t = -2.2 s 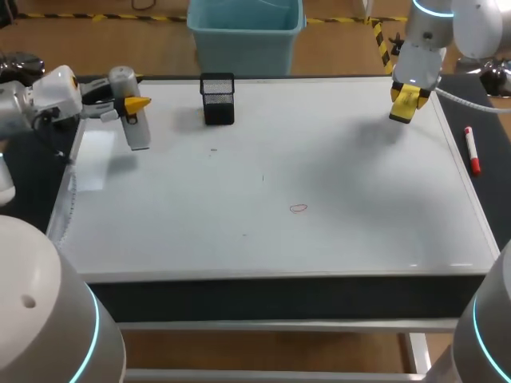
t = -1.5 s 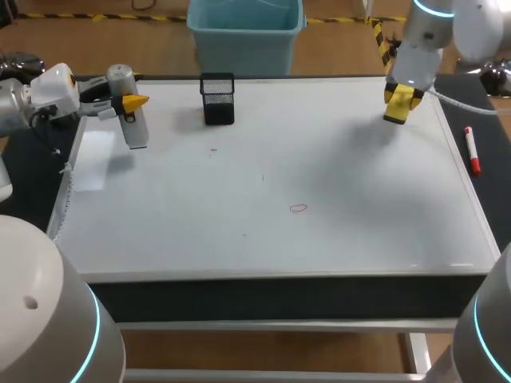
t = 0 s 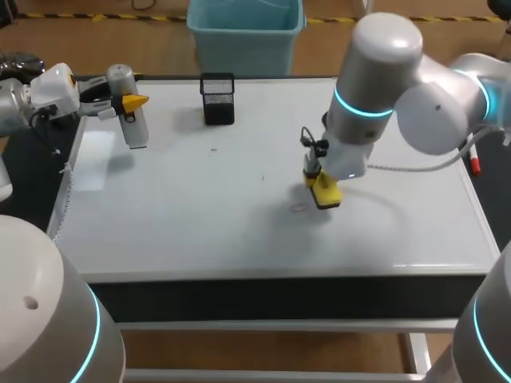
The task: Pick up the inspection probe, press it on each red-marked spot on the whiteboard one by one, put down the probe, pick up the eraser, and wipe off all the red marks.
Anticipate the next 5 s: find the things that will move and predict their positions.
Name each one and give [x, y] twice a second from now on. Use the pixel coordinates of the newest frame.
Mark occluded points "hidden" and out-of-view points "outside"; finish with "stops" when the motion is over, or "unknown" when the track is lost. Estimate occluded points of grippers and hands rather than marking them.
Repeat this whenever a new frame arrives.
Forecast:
yellow whiteboard eraser: [323, 188] [306, 203] [294, 209] [299, 207] [303, 205] [318, 199] [308, 195] [297, 201] [284, 209] [287, 212] [298, 210]
robot's right gripper: [322, 182] [305, 197] [293, 202] [292, 206] [300, 200] [317, 193] [309, 185] [293, 191] [284, 203] [287, 207] [298, 205]

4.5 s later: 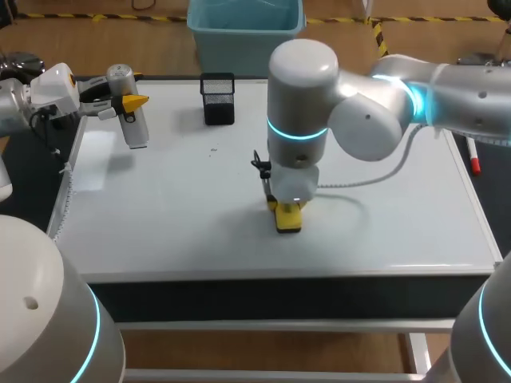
yellow whiteboard eraser: [287, 212] [298, 210] [315, 202] [330, 179] [346, 156] [357, 136] [347, 125] [338, 115] [330, 110] [324, 114] [323, 114]
robot's right gripper: [287, 207] [298, 205] [315, 197] [330, 175] [346, 155] [359, 129] [347, 112] [335, 107] [330, 106] [325, 111] [328, 108]

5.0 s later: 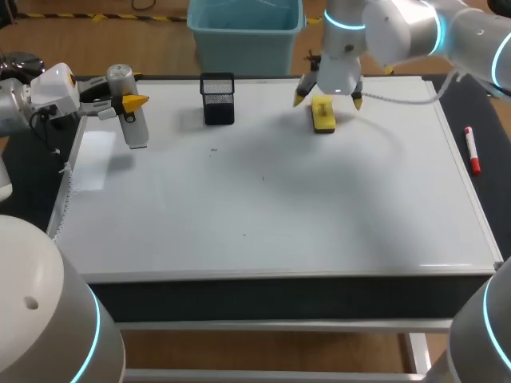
silver cylindrical inspection probe: [128, 107] [128, 107] [128, 107] [128, 107] [130, 111] [144, 99] [163, 74] [183, 50] [203, 45] [212, 46] [213, 48]
robot's left gripper: [137, 86] [137, 86] [137, 86] [137, 86] [137, 86] [157, 76] [165, 24] [191, 16] [213, 25] [223, 24] [224, 26]
robot's right gripper: [328, 108] [357, 87] [398, 68] [429, 55] stops

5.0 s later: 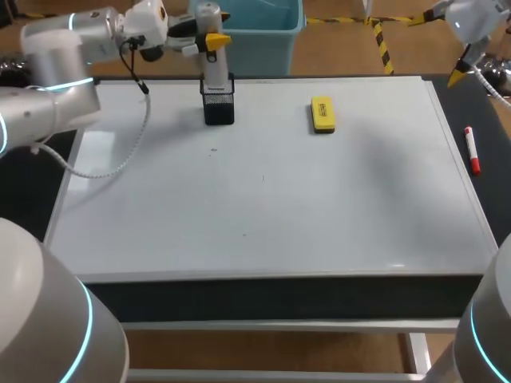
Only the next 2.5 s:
silver cylindrical inspection probe: [212, 47] [215, 55] [217, 61] [218, 67] [217, 74] [216, 79]
robot's left gripper: [223, 25] [225, 33] [228, 40] [228, 49] [227, 56] [228, 59]

